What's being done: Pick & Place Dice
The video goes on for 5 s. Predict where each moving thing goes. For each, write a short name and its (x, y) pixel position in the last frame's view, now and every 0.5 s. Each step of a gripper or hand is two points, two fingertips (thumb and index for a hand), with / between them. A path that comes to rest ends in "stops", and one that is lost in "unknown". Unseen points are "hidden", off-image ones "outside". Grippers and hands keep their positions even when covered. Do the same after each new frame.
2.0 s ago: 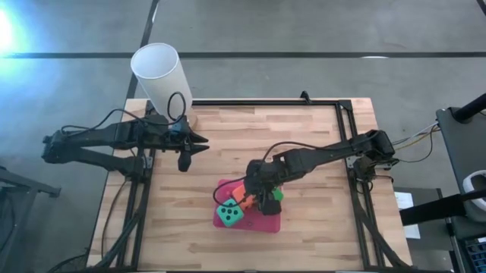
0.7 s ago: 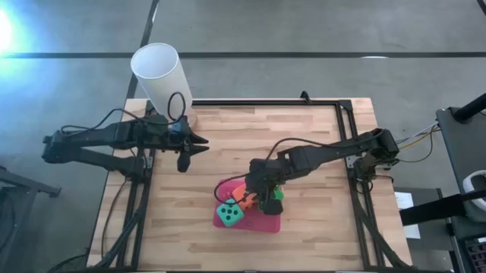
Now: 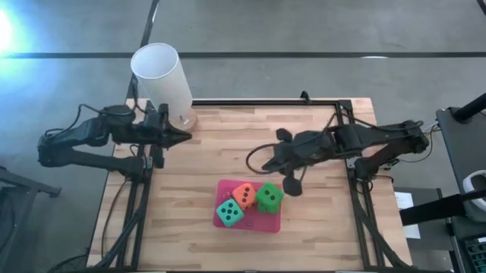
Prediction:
green die: (269, 198) (269, 198) (269, 198) (269, 198) (269, 198) (269, 198) (265, 200) (259, 199) (253, 198) (247, 196) (247, 196)
orange die: (244, 196) (244, 196) (244, 196) (244, 196) (244, 196) (244, 196) (240, 197) (235, 196) (230, 194) (225, 193) (225, 193)
turquoise die: (229, 213) (229, 213) (229, 213) (229, 213) (229, 213) (229, 213) (224, 212) (219, 211) (214, 209) (209, 208) (209, 208)
pink tray: (248, 206) (248, 206) (248, 206) (248, 206) (248, 206) (248, 206) (243, 207) (238, 206) (232, 204) (226, 202) (226, 202)
robot's left gripper: (193, 136)/(193, 137) (180, 132)/(180, 132) (180, 128)/(180, 128) (179, 125)/(179, 125) (179, 121)/(179, 121) (178, 115)/(178, 115) (177, 115)/(177, 115) (178, 116)/(178, 116) (178, 118)/(178, 118) (178, 122)/(178, 122) (172, 126)/(172, 127)
robot's right gripper: (263, 169)/(263, 169) (285, 169)/(285, 169) (315, 191)/(315, 191) (306, 205)/(306, 205) (292, 213)/(292, 213) (287, 208)/(287, 208) (276, 215)/(276, 215) (261, 213)/(261, 213) (262, 208)/(262, 208) (275, 202)/(275, 202) (299, 183)/(299, 183)

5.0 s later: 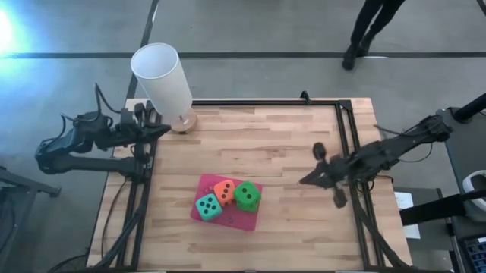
hand on the right: outside outside (410, 2)/(413, 4) (410, 2)/(413, 4) (410, 4)/(414, 6) (410, 6)/(414, 8) (442, 17)/(443, 23) outside (475, 67)/(472, 75) (471, 63)/(475, 68) (447, 67)/(452, 73)
robot's left gripper: (172, 126)/(172, 127) (167, 130)/(167, 130) (160, 131)/(160, 131) (160, 130)/(160, 130) (166, 133)/(166, 133) (185, 142)/(185, 142) (191, 147)/(191, 147) stops
robot's right gripper: (299, 183)/(299, 183) (325, 165)/(325, 165) (342, 154)/(342, 154) (356, 144)/(356, 144) (347, 147)/(347, 147) (331, 157)/(330, 157) (324, 161)/(324, 161) (312, 172)/(312, 172) stops

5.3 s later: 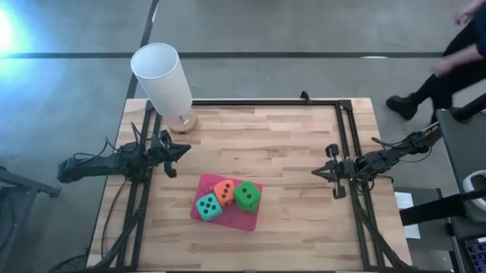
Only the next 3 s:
hand on the right: (432, 70)/(436, 77) (406, 47)/(407, 54) (370, 35)/(371, 41) (348, 19)/(351, 24) (339, 5)/(342, 9) outside outside

